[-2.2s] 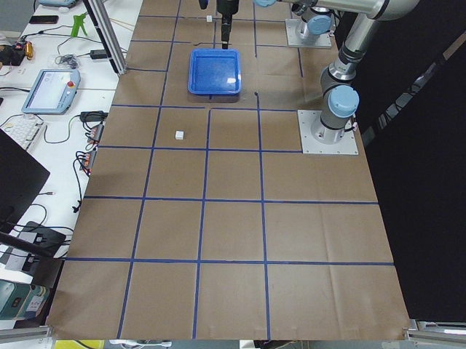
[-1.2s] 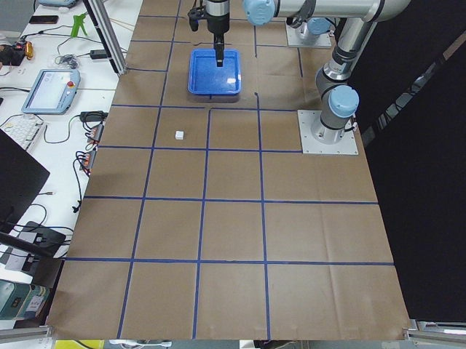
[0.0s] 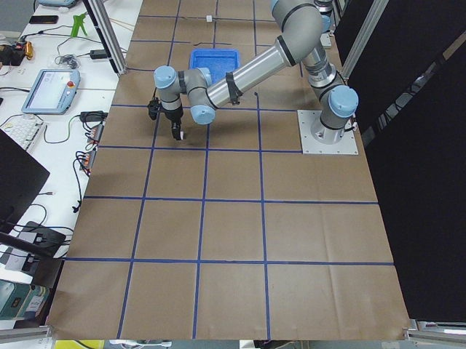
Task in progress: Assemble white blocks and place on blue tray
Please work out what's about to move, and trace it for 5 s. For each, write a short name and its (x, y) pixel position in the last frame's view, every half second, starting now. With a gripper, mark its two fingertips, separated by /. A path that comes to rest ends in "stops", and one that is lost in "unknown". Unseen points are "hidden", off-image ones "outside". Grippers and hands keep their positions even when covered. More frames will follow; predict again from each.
small white block: (179, 135) (179, 133) (178, 125) (193, 90) (205, 73) (210, 72) (214, 72) (218, 73) stops
robot's left gripper: (180, 138)/(180, 124) (181, 139)/(182, 128) (180, 127)/(181, 121) (193, 87)/(193, 82) (210, 74)/(211, 70) (213, 72)/(218, 70) (214, 72)/(221, 72) (215, 74)/(221, 74) (213, 74)/(224, 74) (210, 65)/(225, 65) (219, 44)/(235, 43)
robot's right gripper: outside outside outside outside outside outside outside (212, 2)/(197, 3) (216, 14)/(202, 16) (218, 18)/(205, 20) (217, 19)/(206, 21)

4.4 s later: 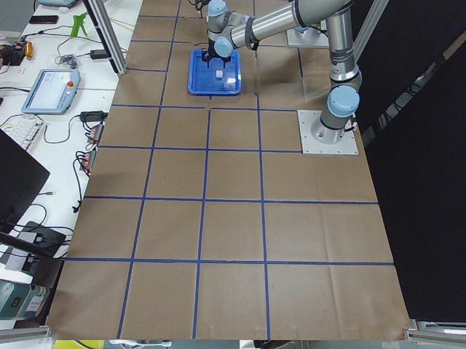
small white block: hidden hidden (208, 18) (207, 16) (204, 15) (205, 33) (209, 46) (213, 57) (216, 65) (220, 68) (220, 69)
robot's left gripper: (210, 69)/(224, 69) (216, 49)/(231, 49) (226, 37)/(241, 31) (228, 43)/(234, 32) (226, 47)/(227, 35) stops
robot's right gripper: (218, 17)/(205, 19) (218, 19)/(206, 21) (214, 19)/(208, 20) (211, 15)/(206, 16) (207, 14)/(202, 14) (210, 30)/(204, 30) (214, 49)/(208, 49) (218, 61)/(212, 61) (221, 66)/(215, 65) (224, 68)/(218, 68) (225, 69)/(219, 69)

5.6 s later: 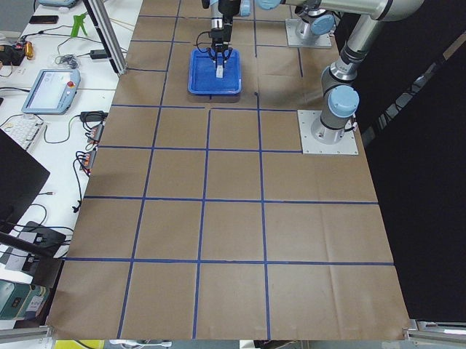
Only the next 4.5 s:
robot's right gripper: (224, 69)/(218, 69) (224, 69)/(218, 69) (225, 70)/(219, 70) (225, 70)/(218, 70) (226, 69)/(217, 69) (225, 69)/(217, 69) (222, 65)/(210, 64) (216, 44)/(201, 42) (217, 20)/(207, 15) outside

